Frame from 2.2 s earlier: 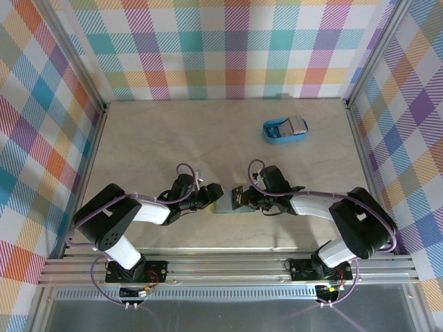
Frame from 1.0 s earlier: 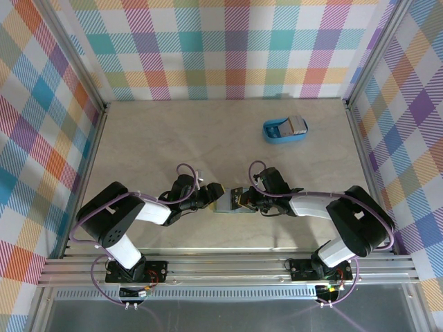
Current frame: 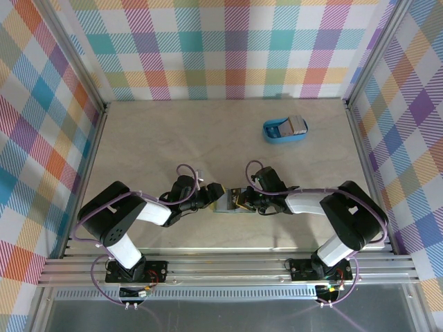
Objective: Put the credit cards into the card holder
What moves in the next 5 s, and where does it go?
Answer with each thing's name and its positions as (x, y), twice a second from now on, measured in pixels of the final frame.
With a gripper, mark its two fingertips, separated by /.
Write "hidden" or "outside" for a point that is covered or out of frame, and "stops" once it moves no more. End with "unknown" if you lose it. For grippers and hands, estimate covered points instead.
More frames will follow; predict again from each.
black credit card: (235, 199) (233, 199) (229, 199) (226, 200) stops
robot's left gripper: (217, 195)/(225, 191) (217, 195)/(225, 191) (218, 195)/(225, 191) (217, 195)/(225, 190) (217, 195)/(224, 191) (217, 195)/(224, 191) (218, 195)/(224, 190) (218, 195)/(224, 190) (216, 197)/(222, 192) (211, 200)/(219, 196) (207, 205)/(217, 202)
robot's right gripper: (238, 203)/(238, 203) (236, 204)/(237, 204) (231, 204)/(231, 204) (230, 204)/(230, 205) (236, 204)/(243, 206) (232, 203)/(237, 204) (231, 205)/(235, 206) (230, 206)/(232, 206) (232, 200)/(240, 201) (241, 200)/(250, 201) (239, 195)/(250, 196)

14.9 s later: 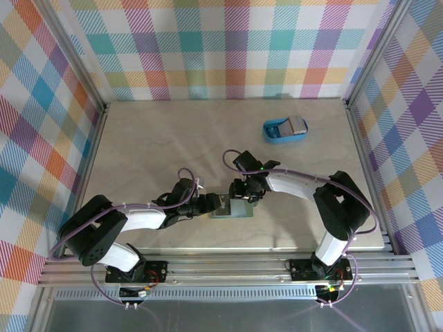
robot's left gripper: (211, 204)/(220, 202) (211, 204)/(220, 202) (211, 204)/(221, 202) (211, 204)/(221, 202) (211, 204)/(221, 202) (210, 203)/(219, 200) (208, 201)/(218, 198) (212, 203)/(220, 200) (206, 202)/(215, 200) (196, 205)/(205, 203) (196, 208)/(204, 205)
robot's right gripper: (234, 197)/(245, 197) (234, 196)/(244, 197) (233, 194)/(244, 195) (232, 195)/(242, 196) (231, 195)/(241, 195) (226, 193)/(236, 194) (223, 195)/(233, 195) (223, 197)/(233, 198) (221, 194)/(234, 193) (218, 202)/(233, 198) (220, 202)/(231, 200)

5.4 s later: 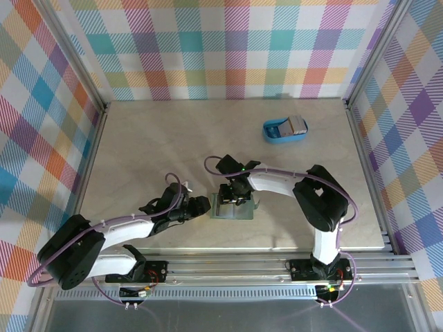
robot's left gripper: (201, 207)/(209, 204) (206, 203)/(214, 200) (218, 200)/(219, 199) (219, 202)/(220, 201) (218, 200)/(218, 200) (218, 200)/(218, 200) (219, 192)/(222, 191) (207, 177)/(213, 175) (204, 174)/(213, 173) stops
robot's right gripper: (225, 202)/(234, 201) (224, 202)/(232, 202) (224, 202)/(231, 202) (225, 201)/(232, 202) (231, 200)/(238, 200) (244, 202)/(252, 202) (270, 173)/(282, 176) (284, 135)/(296, 136) (290, 124)/(305, 120) (285, 125)/(306, 117) (283, 127)/(303, 118)

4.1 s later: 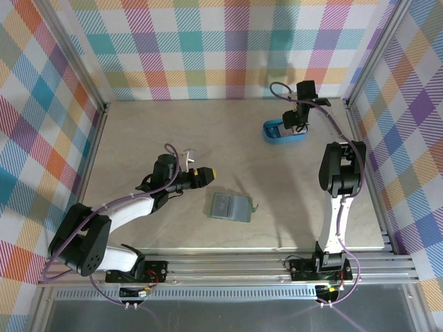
robot's right gripper: (290, 124)/(305, 119) (285, 126)/(305, 117) (283, 127)/(303, 118) (284, 128)/(303, 118) (283, 130)/(302, 120) (286, 130)/(305, 120) (289, 128)/(304, 119) (292, 125)/(306, 118) (295, 121)/(305, 116) (295, 121)/(305, 116) (290, 120)/(304, 114)

